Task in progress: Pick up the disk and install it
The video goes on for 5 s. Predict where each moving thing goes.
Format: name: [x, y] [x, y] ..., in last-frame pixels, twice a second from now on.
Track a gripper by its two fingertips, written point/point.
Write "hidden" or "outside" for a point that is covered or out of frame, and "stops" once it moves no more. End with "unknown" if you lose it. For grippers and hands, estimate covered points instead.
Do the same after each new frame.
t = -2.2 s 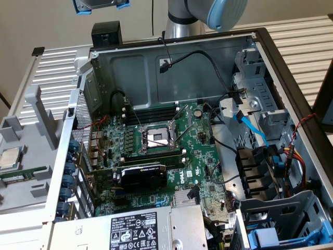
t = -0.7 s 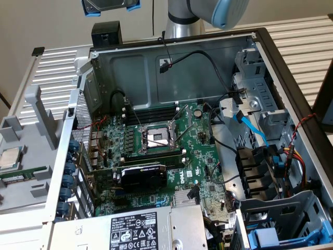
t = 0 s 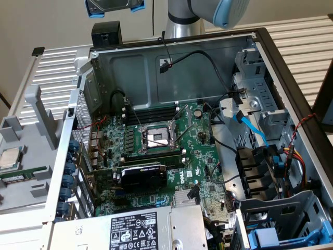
hard disk in blue caddy: [115, 5] [116, 5] [119, 5] [122, 5] [123, 6] [124, 7] [125, 8] [126, 9] [131, 9] [140, 9] [150, 8]

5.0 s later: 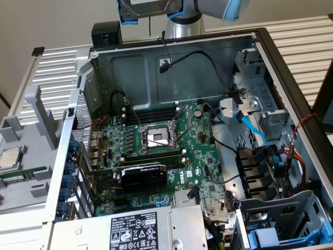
hard disk in blue caddy: [150, 8] [160, 9] [169, 11] [177, 13] [186, 16] [196, 18] [206, 21] [217, 24] [228, 27] [238, 30] [247, 33]

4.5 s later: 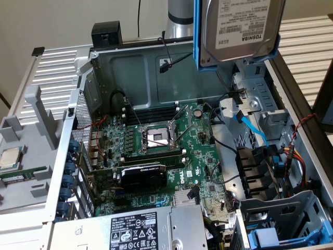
hard disk in blue caddy: [238, 30] [247, 33] [255, 36] [261, 38] [267, 41] [273, 44] [279, 47] [285, 50] [291, 55] [297, 62] [301, 70]
black robot gripper: outside outside outside outside outside outside outside [287, 3]/[282, 0] [297, 15]/[290, 10] [306, 30]/[299, 24] [314, 48]/[306, 41]

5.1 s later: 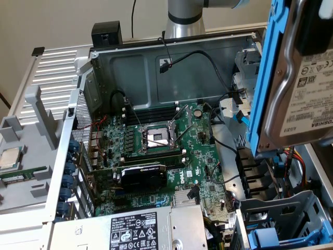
hard disk in blue caddy: [302, 71] [302, 79] [303, 84] [305, 87] [306, 91] [306, 97] [306, 104] [307, 112] [307, 118] stops
black robot gripper: [315, 52]/[307, 45] [314, 68]/[306, 60] [314, 77]/[307, 68] [316, 81]/[308, 73] [317, 88]/[309, 79] [318, 95]/[310, 86] [318, 104]/[310, 95] [319, 113]/[311, 104] [319, 120]/[311, 110] stops

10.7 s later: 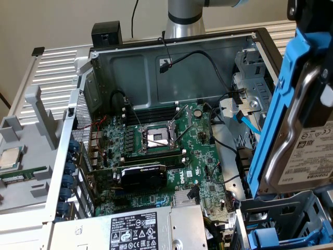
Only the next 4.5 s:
hard disk in blue caddy: [302, 123] [301, 124] [301, 127] [302, 132] [301, 139] [301, 145] [300, 150] [299, 153] [298, 157] [297, 160]
black robot gripper: [314, 126]/[306, 116] [313, 127]/[305, 117] [312, 131]/[304, 121] [312, 135]/[304, 126] [310, 143]/[302, 133] [309, 149]/[301, 138] [309, 154]/[301, 143] [307, 157]/[299, 147] [305, 161]/[298, 150] [304, 164]/[296, 154]

